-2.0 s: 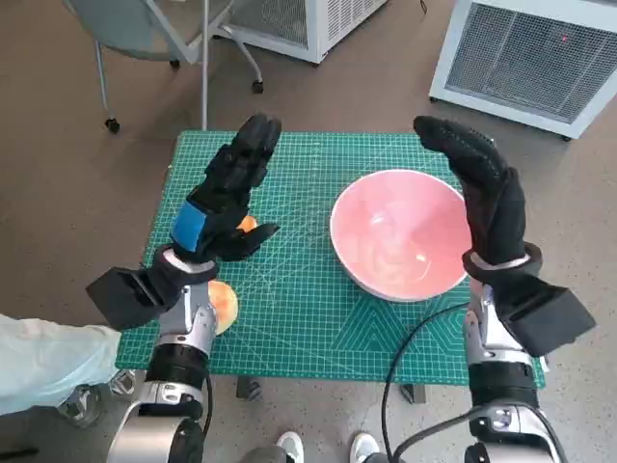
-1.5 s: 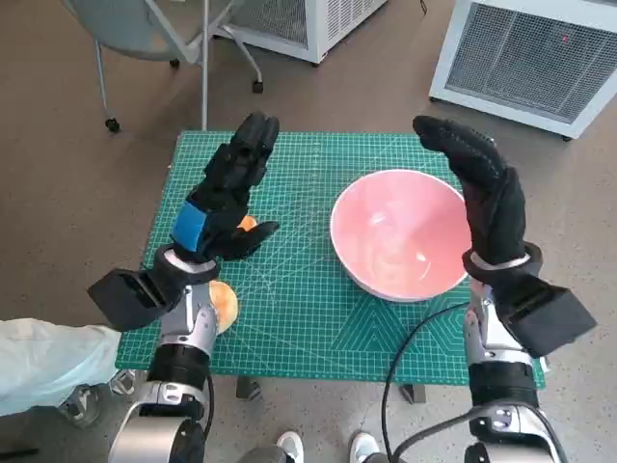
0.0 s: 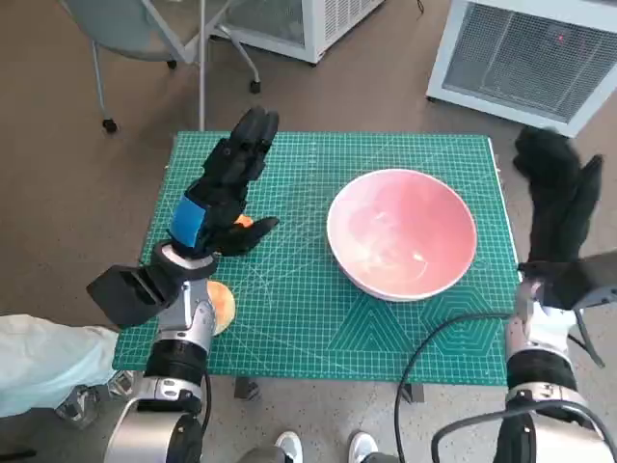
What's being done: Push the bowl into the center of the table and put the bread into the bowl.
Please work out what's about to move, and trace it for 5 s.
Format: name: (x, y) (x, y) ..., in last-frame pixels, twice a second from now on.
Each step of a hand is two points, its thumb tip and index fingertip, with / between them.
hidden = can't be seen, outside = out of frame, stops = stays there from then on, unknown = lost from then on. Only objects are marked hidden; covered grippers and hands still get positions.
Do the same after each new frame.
pink bowl: (403, 236) (403, 236) (394, 238) (369, 238) (345, 238) (333, 238) stops
hand on the left: (278, 221)/(275, 114) (275, 222)/(274, 114) (269, 224)/(266, 116) (253, 227)/(245, 120) (238, 230)/(226, 125) (232, 231)/(216, 127) (237, 231)/(220, 127) (255, 226)/(240, 120) (273, 224)/(267, 108) (275, 228)/(275, 108) (247, 221)/(254, 129)
hand on the right: (598, 157)/(528, 132) (548, 169)/(500, 157) (521, 166)/(477, 158) (492, 155)/(448, 148) (466, 148)/(422, 143) (458, 141)/(413, 137) (474, 120)/(422, 109) (495, 122)/(409, 96) (497, 175)/(399, 118) (498, 166)/(399, 114) (494, 166)/(394, 115)

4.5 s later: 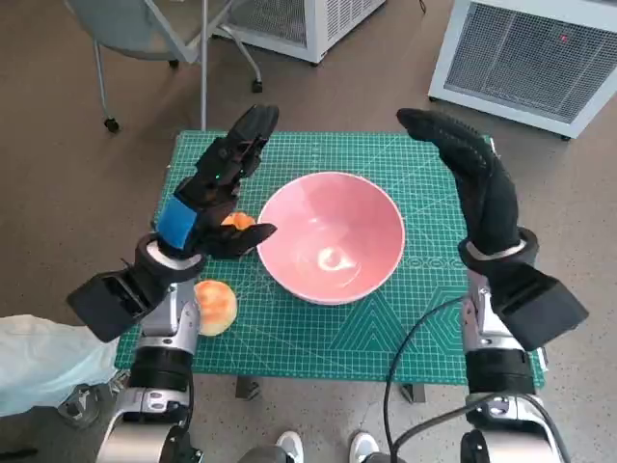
long ridged bread roll: (222, 233) (222, 233) (222, 233) (222, 233) (222, 233) (222, 223) (222, 197) (222, 171) (245, 157) (304, 188) (327, 215)
hand on the left: (275, 228)/(275, 108) (247, 221)/(254, 129) (219, 215)/(233, 149) (211, 224)/(228, 168) (215, 242)/(233, 187) (216, 244)/(235, 187) (214, 219)/(234, 160) (212, 195)/(232, 133) (233, 182)/(264, 124) (284, 206)/(327, 154) (308, 229)/(352, 180)
hand on the right: (498, 166)/(399, 114) (494, 166)/(394, 115) (490, 166)/(389, 117) (488, 165)/(388, 118) (487, 165)/(388, 118) (488, 164)/(388, 118) (489, 163)/(390, 118) (491, 162)/(391, 117) (492, 161)/(391, 117) (492, 164)/(391, 121) (493, 167)/(393, 124)

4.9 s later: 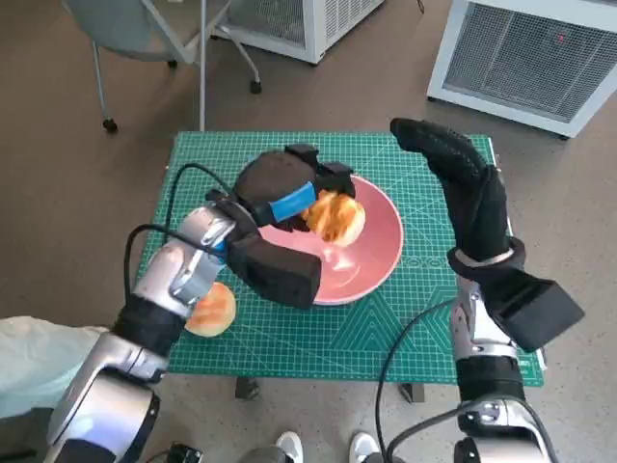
pink bowl: (332, 238) (329, 231) (328, 225) stops
long ridged bread roll: (329, 213) (322, 223) (314, 234) (306, 244) (311, 240) stops
round bread bun: (208, 308) (208, 308) (208, 308) (208, 308) (208, 308) (208, 308) (208, 308) (210, 305) (213, 296) (200, 298) (194, 248)
hand on the left: (308, 229)/(352, 180) (305, 231)/(352, 178) (296, 234)/(346, 173) (269, 240)/(318, 155) (202, 265)/(243, 173) (180, 307)/(226, 217) (184, 331)/(226, 248) (197, 332)/(237, 265) (203, 320)/(244, 270) (189, 322)/(227, 274) (175, 276)/(224, 219)
hand on the right: (493, 167)/(393, 123) (492, 168)/(393, 125) (491, 169)/(393, 126) (488, 172)/(389, 127) (484, 171)/(386, 127) (474, 168)/(378, 129) (466, 165)/(370, 129) (463, 164)/(366, 130) (464, 167)/(366, 131) (469, 166)/(370, 129) (471, 166)/(373, 128)

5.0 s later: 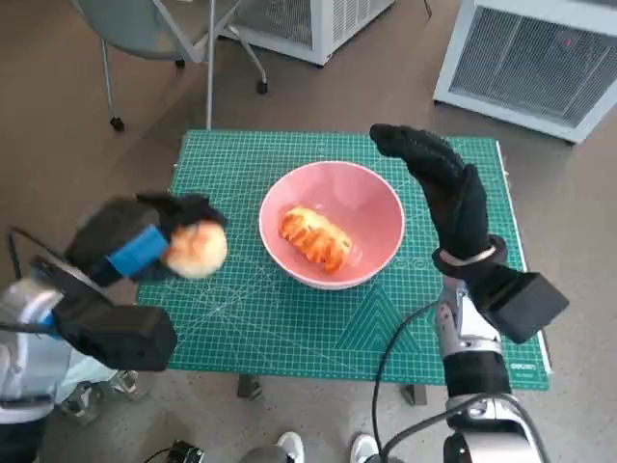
long ridged bread roll: (313, 238) (313, 238) (308, 240) (308, 242) (313, 237) (318, 232) (322, 229) stops
round bread bun: (194, 248) (253, 194) (328, 197) (343, 224) (345, 219) (347, 214) stops
hand on the left: (175, 276)/(224, 219) (229, 223)/(287, 162) (306, 217)/(361, 167) (320, 240)/(370, 200) (315, 235)/(358, 173) (309, 231)/(345, 147) (304, 222)/(326, 115) (301, 209)/(298, 90) (297, 210)/(292, 93) (295, 214)/(293, 99) (296, 215)/(292, 102)
hand on the right: (471, 166)/(373, 128) (473, 167)/(377, 130) (479, 172)/(384, 133) (479, 176)/(387, 135) (482, 174)/(388, 133) (484, 173)/(390, 132) (487, 168)/(391, 127) (488, 156)/(388, 114) (485, 147)/(384, 105) stops

